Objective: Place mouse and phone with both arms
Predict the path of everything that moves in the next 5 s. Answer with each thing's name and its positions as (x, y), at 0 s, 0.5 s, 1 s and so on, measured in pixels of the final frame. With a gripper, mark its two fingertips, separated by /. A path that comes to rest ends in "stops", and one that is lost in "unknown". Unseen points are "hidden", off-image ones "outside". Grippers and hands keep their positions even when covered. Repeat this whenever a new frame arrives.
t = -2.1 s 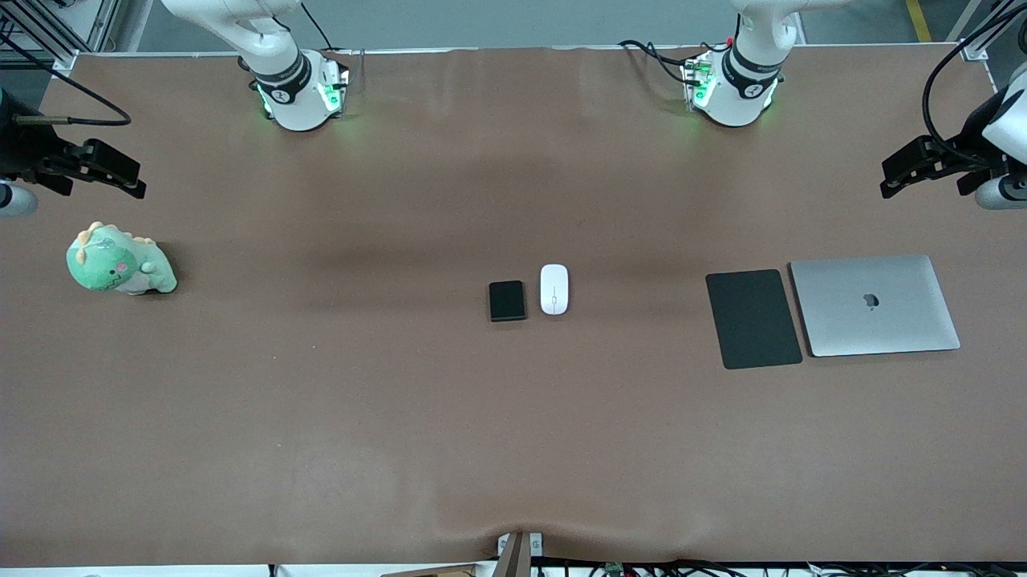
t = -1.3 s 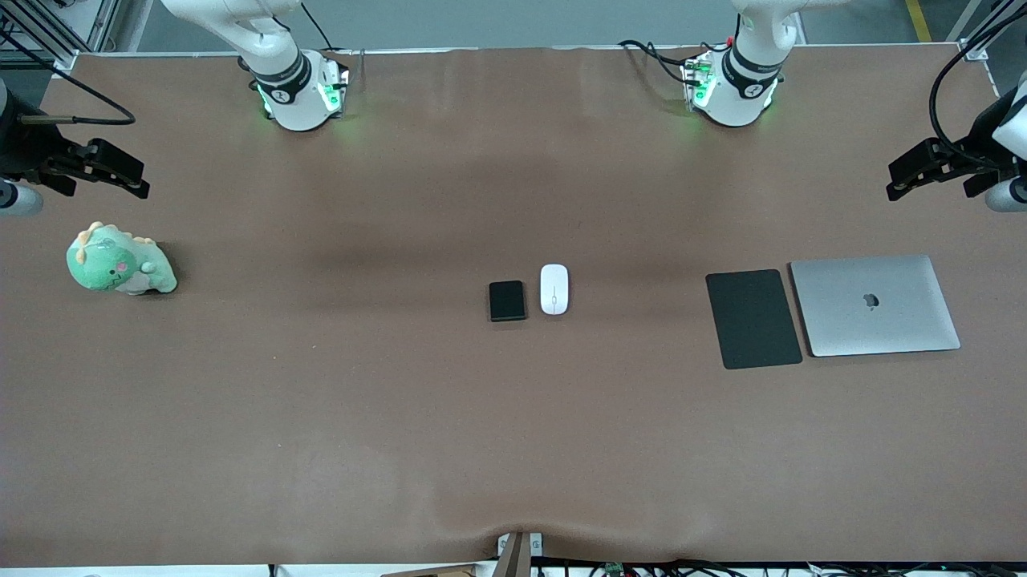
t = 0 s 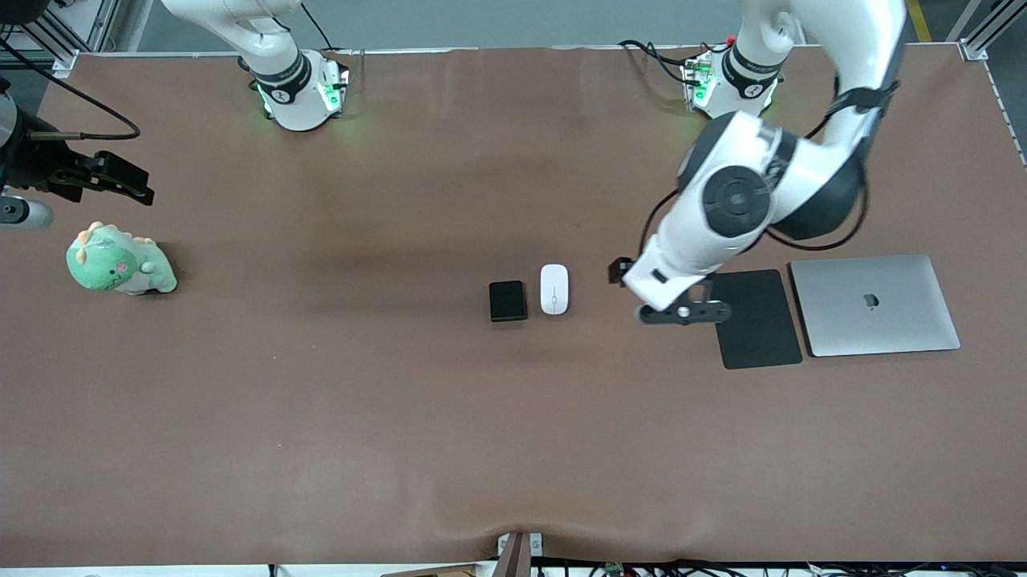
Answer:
white computer mouse: (554, 288) hidden hidden hidden hidden hidden hidden hidden hidden hidden (770, 315)
robot's left gripper: (623, 282)/(675, 280) (554, 288)/(600, 288) (536, 284)/(579, 284) (532, 284)/(572, 283) (535, 285)/(572, 283) (541, 287)/(571, 286) (546, 294)/(572, 293) (598, 302)/(627, 301) (689, 310)/(721, 308) (754, 315)/(784, 314) (759, 314)/(788, 313)
robot's right gripper: (84, 197)/(150, 199) (84, 196)/(149, 199) (80, 196)/(145, 199) (81, 196)/(146, 198) (105, 199)/(170, 198) (164, 258)/(225, 254) (194, 260)/(254, 253) (216, 254)/(276, 244) (358, 272)/(413, 260) (459, 285)/(504, 275) (487, 298)/(528, 291)

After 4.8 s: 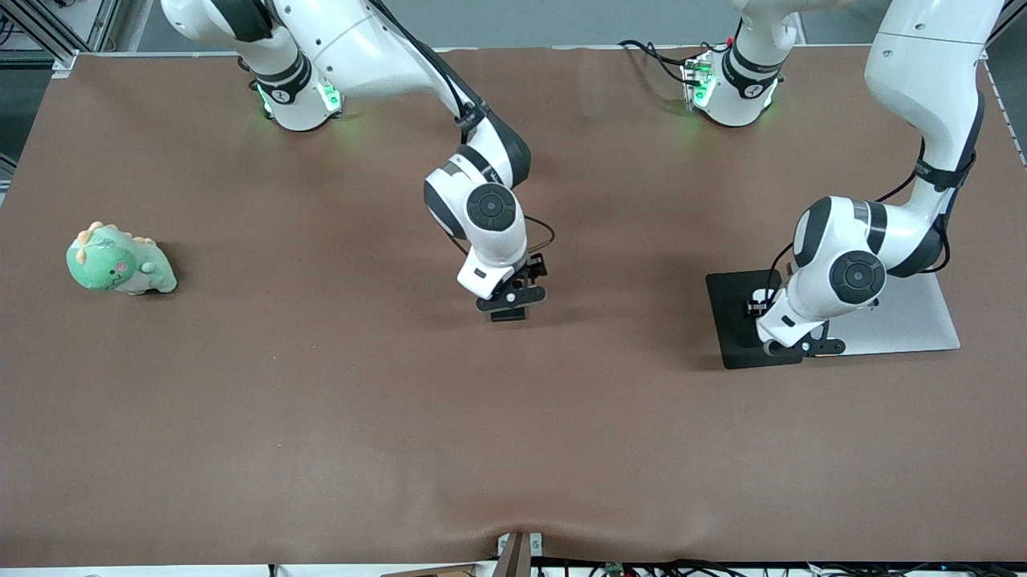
small black phone: (507, 300) hidden hidden hidden hidden (364, 320) (220, 320) (177, 311) (196, 308) (210, 305) (205, 303)
robot's left gripper: (754, 315)/(784, 314) (768, 314)/(797, 314) (761, 315)/(792, 314) (765, 324)/(809, 323) (829, 327)/(888, 323) (881, 282)/(952, 276) (913, 240)/(988, 230) (916, 239)/(991, 229) (910, 239)/(986, 229) (905, 239)/(979, 230) (903, 239)/(977, 230)
robot's right gripper: (489, 287)/(531, 279) (481, 311)/(523, 306) (488, 312)/(529, 308) (492, 312)/(532, 308) (482, 319)/(517, 319) (337, 330)/(377, 342) (191, 333)/(228, 341) (152, 322)/(186, 326) (185, 320)/(217, 322) stops

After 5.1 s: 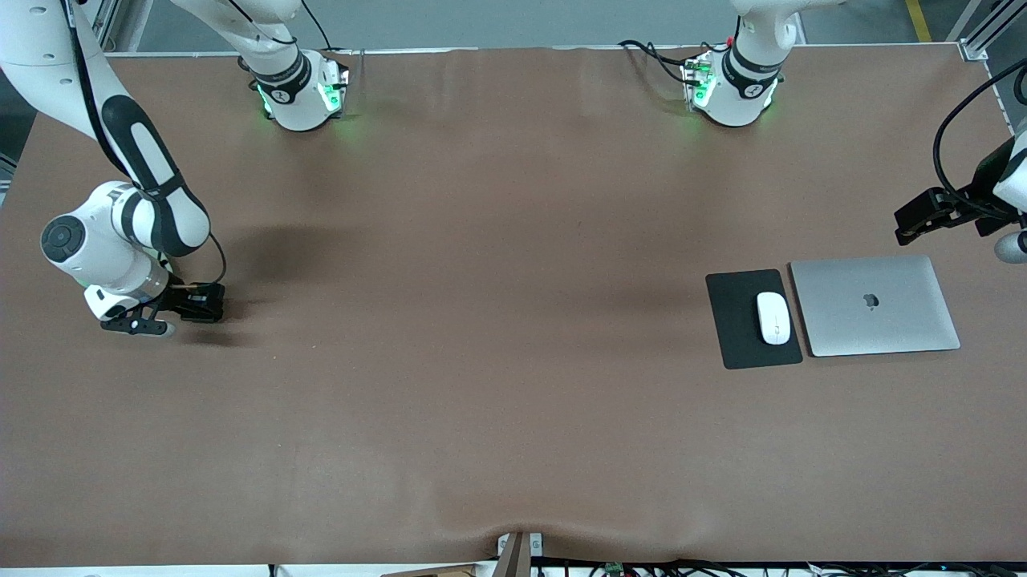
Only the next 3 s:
robot's left gripper: (903, 239)/(977, 230) (902, 237)/(976, 228) (896, 212)/(969, 204) (882, 197)/(953, 190) (881, 191)/(952, 184) stops
robot's right gripper: (185, 312)/(217, 314) (177, 310)/(216, 312) (163, 311)/(204, 312) (119, 290)/(169, 289) (105, 218)/(165, 220) (93, 185)/(156, 188) (86, 180)/(150, 183)

